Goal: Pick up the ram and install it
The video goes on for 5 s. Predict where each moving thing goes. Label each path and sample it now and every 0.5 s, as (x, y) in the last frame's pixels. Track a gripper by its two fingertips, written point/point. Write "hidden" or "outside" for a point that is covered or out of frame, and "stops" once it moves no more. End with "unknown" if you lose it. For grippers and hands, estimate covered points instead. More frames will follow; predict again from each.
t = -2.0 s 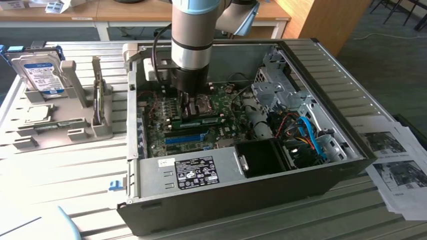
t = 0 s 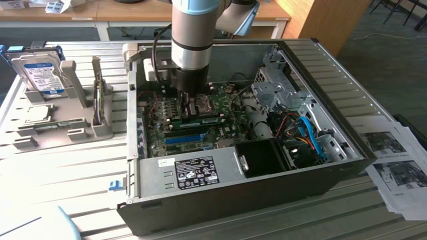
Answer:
robot gripper: (186, 121)/(186, 119) (186, 120)/(186, 118) (186, 119)/(186, 117) (186, 118)/(186, 116) (186, 116)/(186, 114) (186, 115)/(186, 113) (186, 114)/(186, 112) (187, 112)/(187, 110) (187, 109)/(187, 107) (187, 106)/(187, 104) (187, 103)/(187, 101)

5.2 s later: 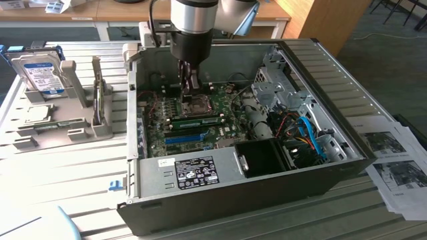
robot gripper: (187, 102)/(187, 100) (187, 100)/(187, 98) (187, 97)/(187, 95) (187, 96)/(187, 94) (188, 95)/(188, 93) (190, 95)/(190, 93) (193, 95)/(193, 93) (195, 95)/(195, 93) (200, 94)/(200, 92) (205, 94)/(205, 92) (210, 93)/(209, 91)

